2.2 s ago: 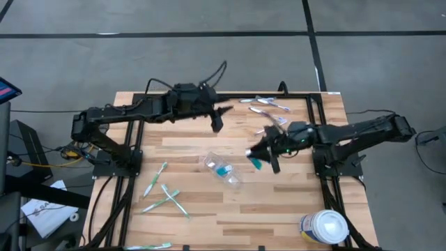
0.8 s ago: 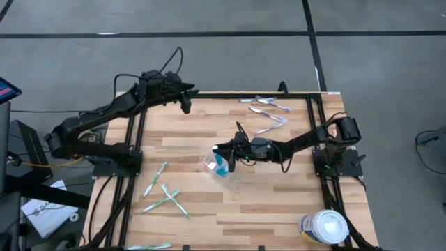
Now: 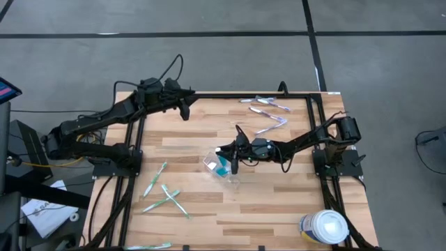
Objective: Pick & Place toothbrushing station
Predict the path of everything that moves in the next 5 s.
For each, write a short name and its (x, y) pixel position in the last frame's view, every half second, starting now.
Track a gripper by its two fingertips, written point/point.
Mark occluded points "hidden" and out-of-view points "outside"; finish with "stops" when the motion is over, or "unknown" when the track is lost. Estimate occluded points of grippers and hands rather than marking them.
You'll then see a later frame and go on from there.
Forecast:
robot's left gripper: (196, 92)/(199, 97) (199, 96)/(202, 101) (199, 96)/(202, 101) (199, 97)/(202, 102) (201, 100)/(203, 106) (216, 118)/(219, 123) (219, 114)/(223, 118) (191, 115)/(195, 119) (177, 136)/(182, 138) (166, 159)/(172, 161) (162, 158)/(170, 160)
robot's right gripper: (216, 151)/(217, 149) (211, 156)/(212, 154) (211, 158)/(212, 155) (210, 159)/(212, 151) (213, 154)/(214, 145) (253, 121)/(256, 113) (267, 121)/(269, 116) (253, 107)/(256, 103) (254, 93)/(257, 89) (252, 105)/(253, 99) (251, 110)/(252, 103)

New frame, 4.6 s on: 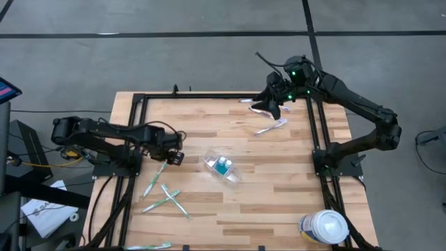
green and white toothbrush: (155, 179) (155, 179) (155, 179) (169, 175) (189, 148) (203, 136) (208, 142) (210, 147) (210, 151) (209, 155) (208, 157)
green and white toothbrush: (161, 202) (161, 202) (161, 202) (166, 207) (171, 210) stops
green and white toothbrush: (175, 201) (175, 201) (175, 201) (182, 204) (189, 206) stops
robot's left gripper: (165, 160)/(172, 162) (161, 160)/(168, 162) (163, 162)/(170, 164) (174, 163)/(175, 163) (188, 125)/(188, 125) (197, 111)/(197, 111) (211, 125)/(211, 125) (213, 128)/(213, 129) (212, 129)/(212, 130) (210, 138)/(210, 140) (211, 135)/(213, 141)

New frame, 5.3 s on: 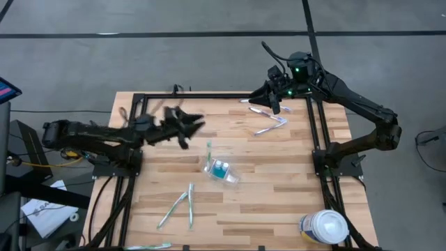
green and white toothbrush: (172, 209) (172, 209) (171, 209) (170, 209) (169, 208) (169, 208) (169, 208) (169, 208) (180, 199) (188, 147) (197, 144)
robot's left gripper: (203, 115)/(204, 121) (180, 135)/(183, 138) (178, 171)/(182, 173) (182, 186)/(187, 188) (180, 186)/(185, 189) (177, 186)/(182, 189) (179, 186)/(184, 189) (181, 189)/(185, 191) (191, 175)/(191, 175) (186, 131)/(186, 131) (196, 126)/(196, 126)

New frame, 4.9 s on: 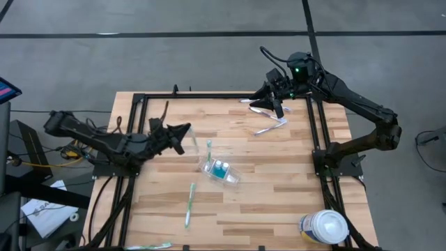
green and white toothbrush: (194, 142) (209, 152) (210, 157) (212, 162) (213, 158) stops
robot's left gripper: (191, 124)/(191, 124) (208, 137)/(208, 137) (214, 147)/(214, 147) (216, 153)/(217, 154) (212, 147)/(215, 151) (195, 146)/(198, 148) (182, 166)/(186, 168) (188, 178)/(193, 179) (189, 184)/(193, 184) (194, 188)/(199, 188) (196, 190)/(197, 190)

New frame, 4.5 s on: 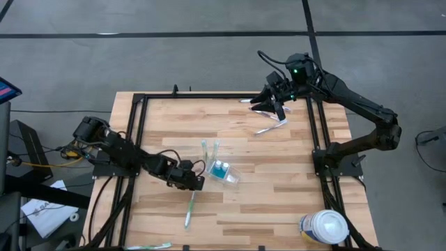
green and white toothbrush: (190, 206) (193, 201) (195, 196) (194, 168) (198, 150) (205, 159) (207, 166) (205, 167) (203, 165) stops
robot's left gripper: (194, 188)/(199, 188) (196, 190)/(197, 190) (197, 187)/(197, 187) (192, 151)/(192, 151) (188, 131)/(188, 131) (204, 146)/(204, 146) (210, 158)/(211, 159) (208, 156)/(213, 161) (198, 138)/(202, 144) (176, 168)/(178, 174) (163, 212)/(164, 218)

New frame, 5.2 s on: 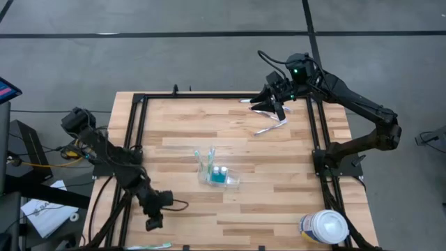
green and white toothbrush: (148, 247) (148, 247) (148, 247) (148, 247) (148, 247) (148, 248) (164, 243) (178, 223) (194, 187) (207, 160) (209, 166)
robot's left gripper: (161, 221)/(162, 227) (169, 229)/(169, 236) (169, 235)/(170, 242) (165, 240)/(165, 247) (169, 243)/(169, 249) (169, 248)/(169, 249) (183, 239)/(183, 239) (195, 216)/(195, 216) (208, 165)/(208, 165) (211, 141)/(211, 141) (220, 154)/(220, 154)

